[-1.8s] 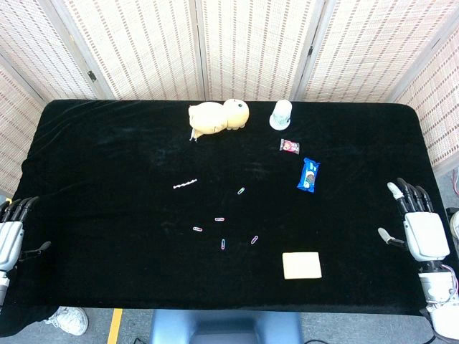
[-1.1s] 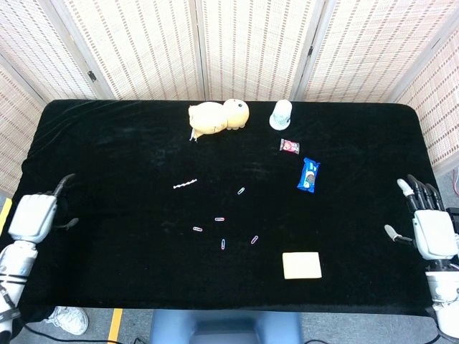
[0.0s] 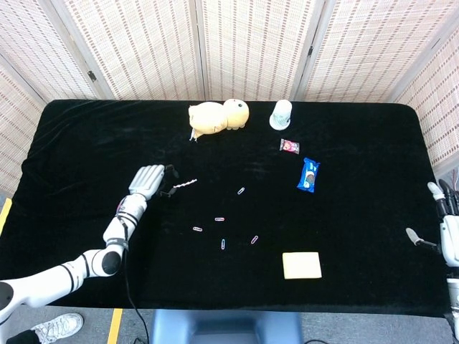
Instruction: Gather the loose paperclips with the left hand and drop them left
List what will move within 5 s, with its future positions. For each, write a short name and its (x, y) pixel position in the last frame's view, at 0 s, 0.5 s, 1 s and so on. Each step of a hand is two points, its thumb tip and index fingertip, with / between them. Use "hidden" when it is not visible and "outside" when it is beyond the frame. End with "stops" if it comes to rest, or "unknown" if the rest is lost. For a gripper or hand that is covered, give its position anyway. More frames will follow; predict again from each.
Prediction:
silver beaded magnetic rod: (185, 184) (185, 184) (185, 184) (185, 184) (185, 185) (185, 186) (185, 186) (184, 186) (184, 186) (181, 181) (177, 175)
left robot hand: (175, 189)/(178, 176) (183, 187)/(186, 176) (188, 186)/(191, 176) (190, 187)/(191, 177) (190, 189)/(192, 179) (189, 189)/(190, 181) (188, 189)/(189, 181) (188, 189)/(189, 181) (187, 189)/(188, 181) (185, 183)/(185, 176) (181, 177)/(180, 170)
right robot hand: (407, 229)/(429, 183) (415, 230)/(440, 185) (417, 231)/(443, 185) (420, 232)/(447, 187) (419, 233)/(446, 188) (418, 234)/(445, 188) (418, 234)/(444, 188) (417, 234)/(443, 188) (417, 234)/(443, 188) (416, 234)/(441, 188) (413, 234)/(437, 188)

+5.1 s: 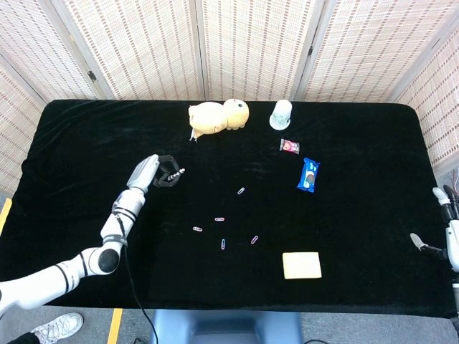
silver beaded magnetic rod: (175, 175) (155, 187) (163, 204) (186, 218) (199, 222) (201, 223) (209, 217) (220, 217) (225, 218) (220, 222) (220, 232)
pale pink paperclip: (197, 229) (197, 229) (197, 229) (197, 229) (197, 229) (197, 228) (204, 222) (215, 220) (219, 221) (215, 225) (215, 235)
pink paperclip: (219, 219) (219, 219) (219, 219) (219, 219) (219, 219) (219, 219) (219, 219) (220, 219) (220, 220) (215, 224) (215, 234)
left robot hand: (179, 176)/(178, 169) (157, 189)/(157, 181) (164, 205)/(164, 197) (187, 220)/(188, 212) (202, 223)/(202, 215) (204, 223)/(204, 216) (211, 219)/(213, 212) (222, 218)/(224, 211) (227, 219)/(228, 212) (222, 223)/(224, 216) (221, 233)/(223, 226)
right robot hand: (412, 234)/(434, 188) (403, 237)/(421, 191) (399, 239)/(416, 192) (406, 241)/(427, 194) (414, 242)/(437, 195) (418, 243)/(443, 197) (422, 243)/(450, 197) (431, 245)/(458, 200) (436, 249)/(458, 204) (429, 249)/(456, 204) (423, 250)/(451, 205)

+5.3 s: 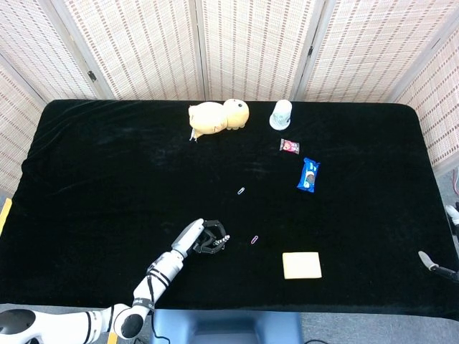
silver beaded magnetic rod: (222, 241) (230, 244) (229, 239) (234, 233) (244, 234) (252, 237) (258, 239) (258, 231) (233, 217) (186, 204) (164, 202)
pale pink paperclip: (217, 244) (224, 247) (224, 242) (228, 237) (238, 237) (246, 239) (253, 242) (252, 234) (227, 219) (181, 207) (160, 205)
pink paperclip: (217, 243) (225, 246) (224, 242) (228, 236) (238, 236) (246, 239) (253, 241) (252, 233) (227, 219) (181, 207) (160, 205)
blue paperclip: (223, 244) (224, 246) (223, 242) (228, 237) (238, 237) (246, 239) (252, 242) (251, 234) (227, 219) (181, 207) (160, 205)
purple paperclip: (255, 239) (255, 239) (255, 239) (255, 239) (255, 239) (255, 239) (255, 239) (253, 233) (228, 218) (182, 206) (161, 204)
left robot hand: (224, 243)/(225, 235) (232, 245)/(234, 238) (232, 241)/(233, 234) (236, 235)/(237, 228) (246, 236)/(248, 229) (254, 238)/(256, 231) (261, 241)/(263, 234) (259, 233)/(261, 226) (234, 219)/(236, 211) (187, 206)/(189, 199) (166, 204)/(167, 196)
right robot hand: (420, 252)/(447, 206) (423, 254)/(452, 208) (425, 253)/(455, 208) (429, 251)/(457, 206) (438, 250)/(458, 205) (444, 251)/(458, 206) (446, 253)/(458, 208) (447, 253)/(458, 208) (443, 253)/(458, 207) (434, 250)/(458, 204) (424, 246)/(450, 200)

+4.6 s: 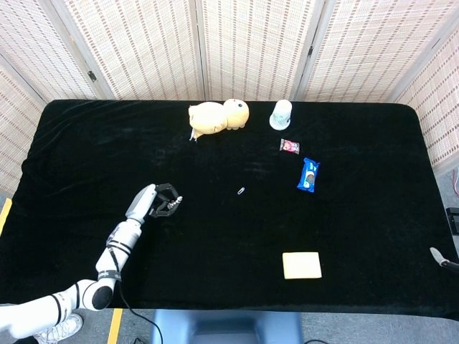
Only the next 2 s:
silver beaded magnetic rod: (175, 203) (162, 202) (155, 206) (160, 218) (161, 228)
pale pink paperclip: (171, 206) (158, 205) (153, 208) (157, 214) (157, 216)
pink paperclip: (171, 205) (158, 205) (153, 207) (158, 214) (158, 216)
blue paperclip: (170, 206) (157, 205) (152, 208) (157, 215) (156, 217)
purple paperclip: (171, 204) (158, 204) (154, 206) (158, 213) (158, 216)
left robot hand: (176, 204)/(178, 197) (163, 204)/(164, 196) (155, 207)/(155, 190) (151, 212)/(150, 181) (143, 214)/(143, 179)
right robot hand: (431, 249)/(458, 203) (423, 245)/(448, 200) (417, 243)/(441, 198) stops

